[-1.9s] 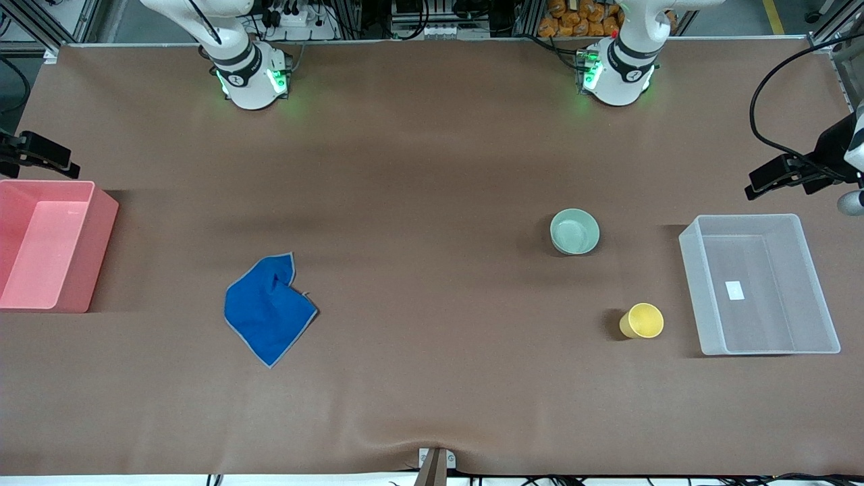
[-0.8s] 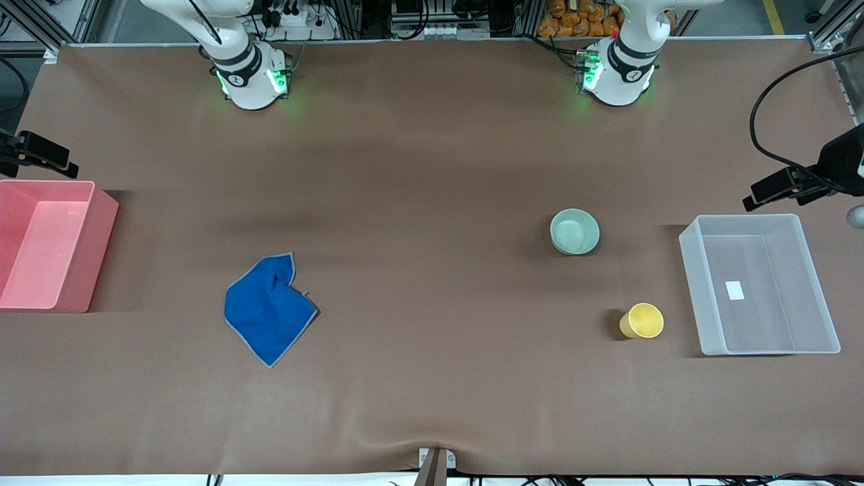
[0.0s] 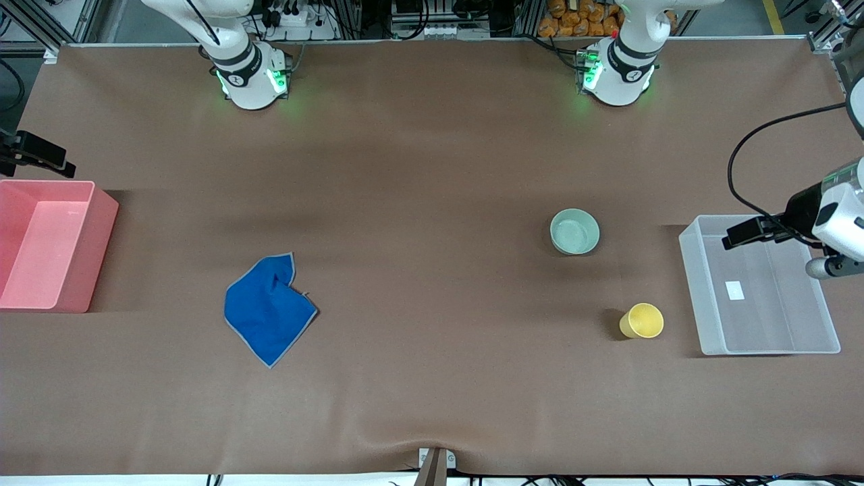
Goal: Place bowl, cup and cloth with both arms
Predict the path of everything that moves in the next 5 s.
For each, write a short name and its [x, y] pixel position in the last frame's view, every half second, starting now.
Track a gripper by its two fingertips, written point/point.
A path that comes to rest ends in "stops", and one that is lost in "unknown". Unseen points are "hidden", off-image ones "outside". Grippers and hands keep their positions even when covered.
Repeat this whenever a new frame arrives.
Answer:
yellow cup: [641, 321] [641, 321] [641, 321] [641, 321] [641, 321] [641, 321] [642, 321] [662, 323] [709, 310] [749, 295] [750, 297]
robot's left gripper: [727, 245]/[772, 239] [717, 287]/[760, 279] [695, 312]/[736, 305] [675, 325]/[713, 318] [654, 327]/[687, 322] [649, 322]/[676, 318] [657, 321]/[664, 320] [674, 326]/[675, 325] [733, 301]/[734, 301] [775, 291]/[776, 291] [773, 295]/[774, 295]
robot's right gripper: [16, 172]/[72, 173] [17, 172]/[72, 173] [39, 175]/[92, 174] [60, 180]/[108, 180] [119, 196]/[162, 203] [164, 228]/[201, 241] [218, 262]/[249, 281] [238, 280]/[271, 291] [239, 289]/[276, 291] [253, 298]/[286, 297] [269, 300]/[273, 300]

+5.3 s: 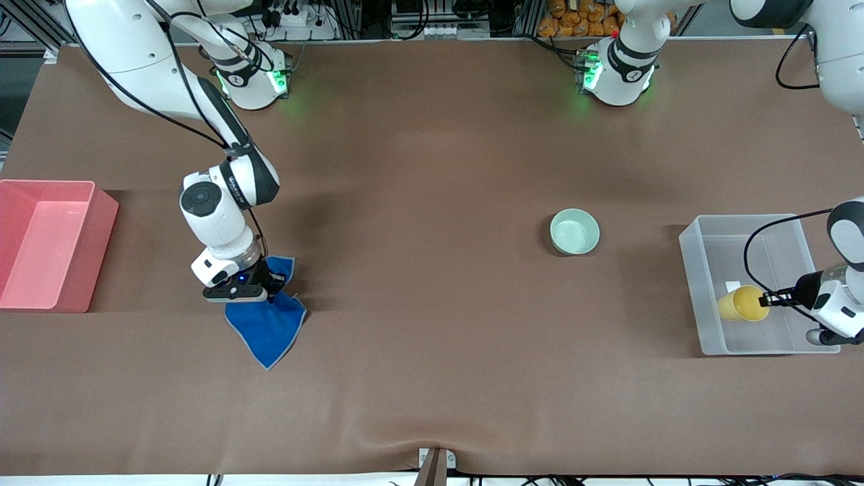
blue cloth: [266, 312] [246, 309] [223, 309] [188, 314] [124, 301] [45, 257] [9, 244] [5, 251] [4, 259] [3, 268] [4, 268]
robot's left gripper: [763, 302]/[764, 302] [759, 309]/[760, 309] [756, 311]/[760, 311] [754, 316]/[774, 315] [775, 306]/[810, 305] [765, 284]/[808, 281] [722, 271]/[765, 269] [650, 253]/[690, 250] [608, 247]/[644, 242] [590, 235]/[621, 231] [588, 229]/[609, 227]
robot's right gripper: [270, 302]/[271, 302] [240, 301]/[241, 301] [213, 302]/[214, 302] [173, 313]/[174, 312] [103, 307]/[104, 307] [21, 253]/[22, 253] outside outside outside outside outside

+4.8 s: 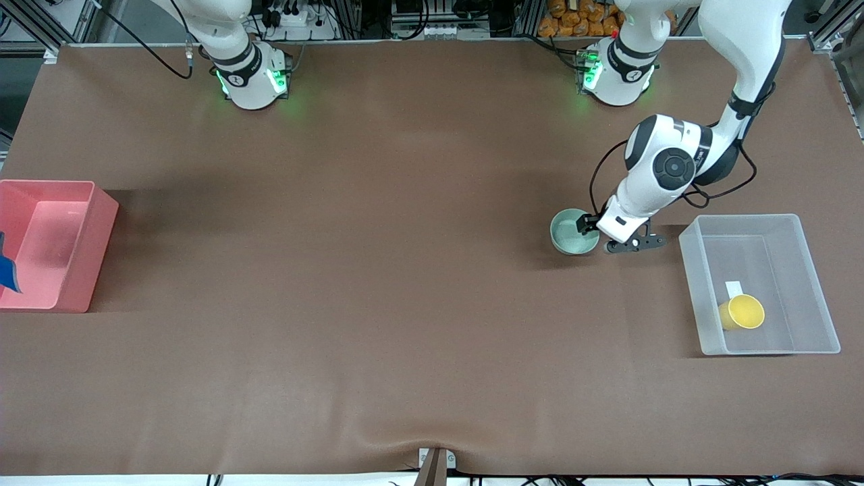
mint green bowl: [574, 231] [577, 231] [585, 240] [623, 251] [675, 246] [733, 230] [758, 235] [749, 255] [744, 261] [741, 264] [738, 266]
blue cloth: [4, 269] [4, 267] [4, 267] [5, 266] [7, 262] [11, 249] [23, 231] [32, 212] [36, 209] stops
robot's left gripper: [584, 231]/[613, 228] [591, 229]/[604, 228] [603, 240]/[605, 240] [640, 252]/[641, 252] [705, 242]/[706, 242] [759, 230]/[760, 230] [779, 240]/[780, 240] [766, 261]/[768, 261] [759, 266]/[760, 266] [757, 266]/[760, 267] [753, 271]/[771, 273]
robot's right gripper: outside outside outside outside outside outside outside [5, 195]/[5, 194] [22, 191]/[22, 190] [12, 211]/[29, 193] [5, 239]/[33, 211]

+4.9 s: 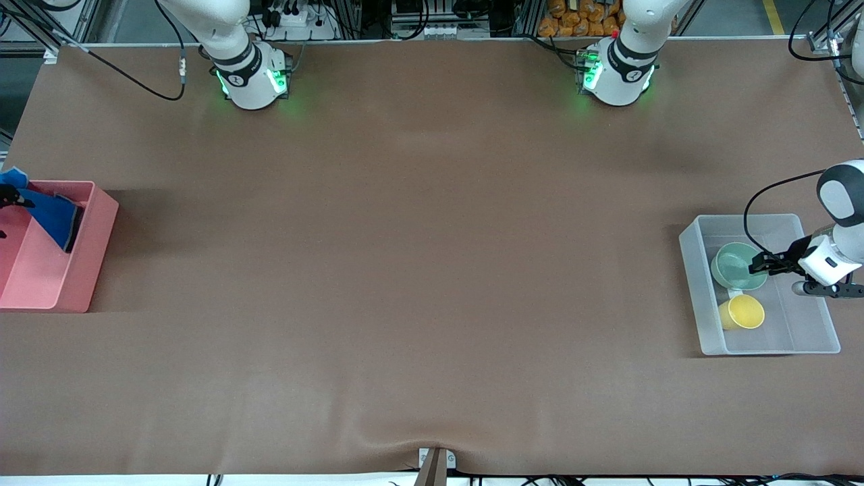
robot's left gripper: [752, 271]/[770, 272] [762, 271]/[794, 273] [778, 276]/[820, 280] [778, 274]/[825, 275] [755, 267]/[804, 265] [746, 247]/[796, 241] [743, 203]/[796, 198] [737, 198]/[790, 195] [747, 199]/[801, 194] stops
robot's right gripper: [4, 235]/[31, 207] [21, 242]/[53, 216] [23, 213]/[64, 195] [4, 164]/[57, 154] [12, 138]/[67, 136] [10, 146]/[66, 143] [8, 151]/[65, 148] stops

